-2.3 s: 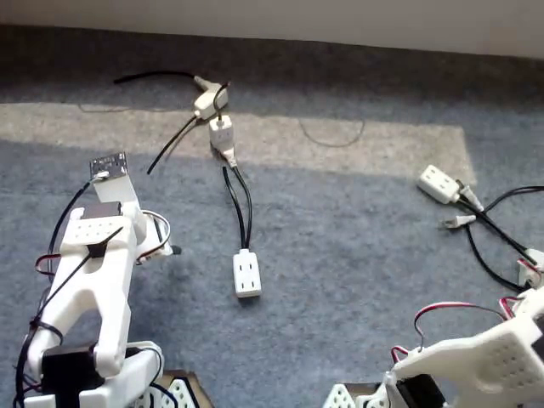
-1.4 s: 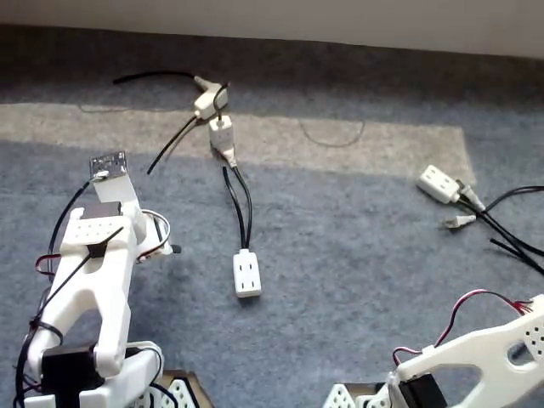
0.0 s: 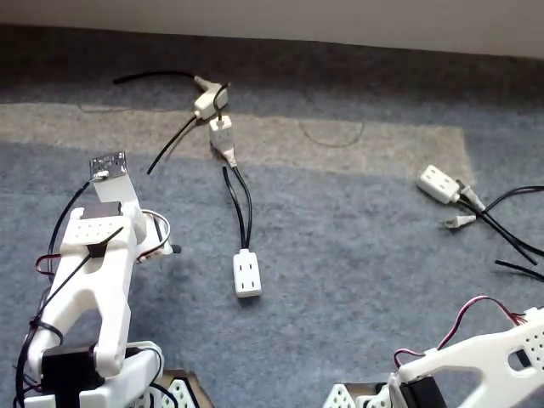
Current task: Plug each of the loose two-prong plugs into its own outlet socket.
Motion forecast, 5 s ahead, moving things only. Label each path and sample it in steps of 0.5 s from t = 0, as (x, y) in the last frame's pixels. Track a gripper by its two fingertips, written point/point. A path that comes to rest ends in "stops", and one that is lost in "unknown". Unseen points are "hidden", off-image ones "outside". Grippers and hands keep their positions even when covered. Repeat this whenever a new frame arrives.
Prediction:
black power cord: (529, 272) (529, 282) (530, 292) (521, 279) (515, 269) stops
right gripper: outside outside outside outside outside outside (258, 150)/(300, 143) (222, 189)/(258, 175) (346, 152)/(403, 148) outside outside

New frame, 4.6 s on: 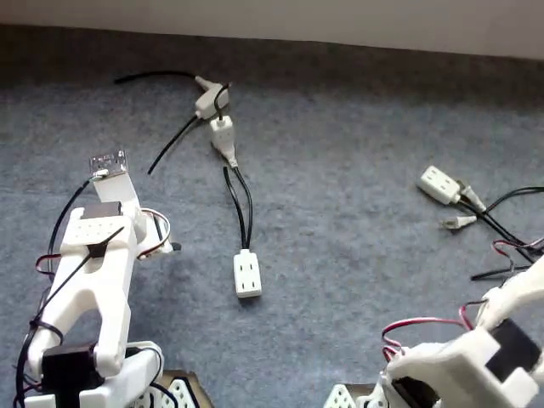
white two-prong plug with black cord: hidden hidden hidden hidden hidden hidden hidden hidden hidden (410, 65) (301, 46)
right gripper: outside outside outside outside outside outside outside outside outside (438, 78)/(451, 82) (336, 78)/(351, 78)

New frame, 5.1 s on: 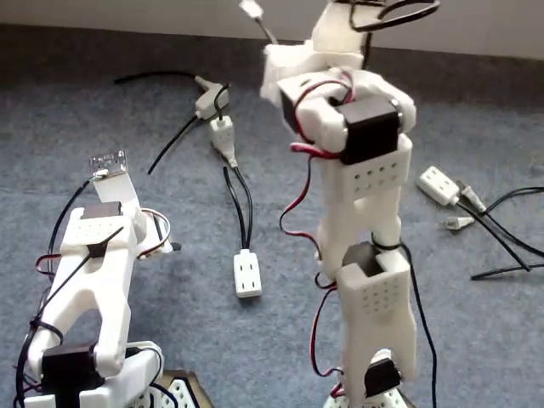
white two-prong plug with black cord: (274, 41) (245, 125) (217, 208) (195, 275) (195, 275) (195, 275) (195, 275) (193, 269) (192, 263) stops
left gripper: (128, 255)/(180, 247) (99, 256)/(149, 243) (70, 257)/(118, 238) (60, 255)/(106, 233) (115, 247)/(164, 236) (147, 269)/(185, 263) (151, 259)/(185, 250) (154, 235)/(181, 232) (156, 212)/(177, 215) (138, 227)/(153, 228) (136, 224)/(151, 223)
right gripper: (311, 78)/(326, 76) (257, 125)/(279, 115) (202, 172)/(232, 153) (193, 191)/(240, 167) (344, 125)/(438, 105) (396, 146)/(498, 122) (400, 118)/(507, 85) stops

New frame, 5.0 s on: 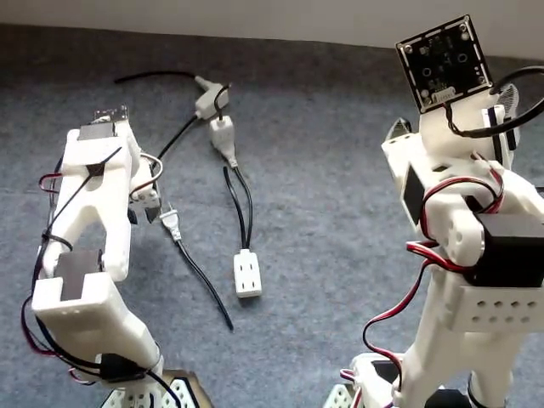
left gripper: (136, 224)/(151, 223) (150, 224)/(174, 222) (164, 224)/(196, 222) (164, 227)/(197, 221) (163, 227)/(197, 219) (165, 223)/(200, 215) (161, 227)/(193, 218) (154, 236)/(181, 226) (154, 226)/(174, 223) (160, 207)/(178, 209) (162, 224)/(180, 226)
right gripper: (402, 118)/(511, 85) (397, 120)/(500, 89) (391, 121)/(488, 93) (389, 122)/(484, 95) stops

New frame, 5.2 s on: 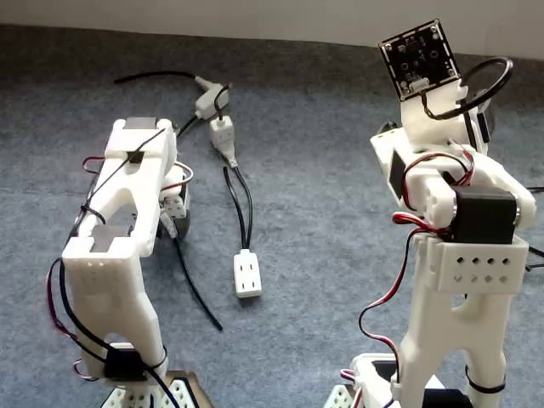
white two-prong plug with black cord: (184, 263) (184, 263) (184, 263) (183, 259) (183, 257) (183, 257) (184, 245) (190, 188) (202, 180) (205, 189) (218, 187)
left gripper: (161, 238)/(180, 241) (162, 239)/(183, 239) (164, 240)/(185, 235) (160, 225)/(183, 222) (158, 217)/(181, 213) (159, 218)/(180, 214) (165, 208)/(181, 206) (184, 157)/(200, 157) (211, 136)/(227, 139) (212, 148)/(228, 153) (208, 161)/(225, 164)
right gripper: (389, 122)/(484, 95) (389, 122)/(484, 95) (389, 122)/(484, 95) (389, 122)/(484, 95) (389, 122)/(484, 95) (389, 122)/(484, 95) (391, 120)/(486, 94) (401, 113)/(497, 88) (423, 105)/(523, 84) (419, 103)/(518, 82) (388, 102)/(478, 88)

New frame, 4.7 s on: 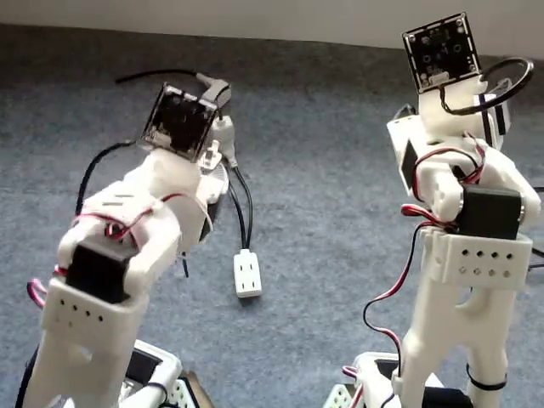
white two-prong plug with black cord: (202, 189) (228, 185) (240, 193) (262, 209) (261, 222) (246, 233) (229, 233) (218, 218) (205, 211) (205, 231) (247, 250)
left gripper: (204, 156)/(220, 161) (211, 164)/(228, 166) (221, 173)/(239, 172) (247, 189)/(263, 192) (253, 196)/(268, 197) (247, 193)/(263, 193) (238, 183)/(255, 184) (231, 170)/(247, 171) (211, 168)/(224, 167) (216, 178)/(230, 183) (259, 233)/(269, 243)
right gripper: (408, 105)/(505, 81) (375, 100)/(460, 93) (295, 141)/(365, 122) (225, 211)/(280, 180) (234, 217)/(280, 182) (243, 204)/(286, 170) (251, 194)/(292, 166) (277, 192)/(315, 169) (321, 171)/(377, 153) (320, 145)/(378, 132) (320, 145)/(378, 132)

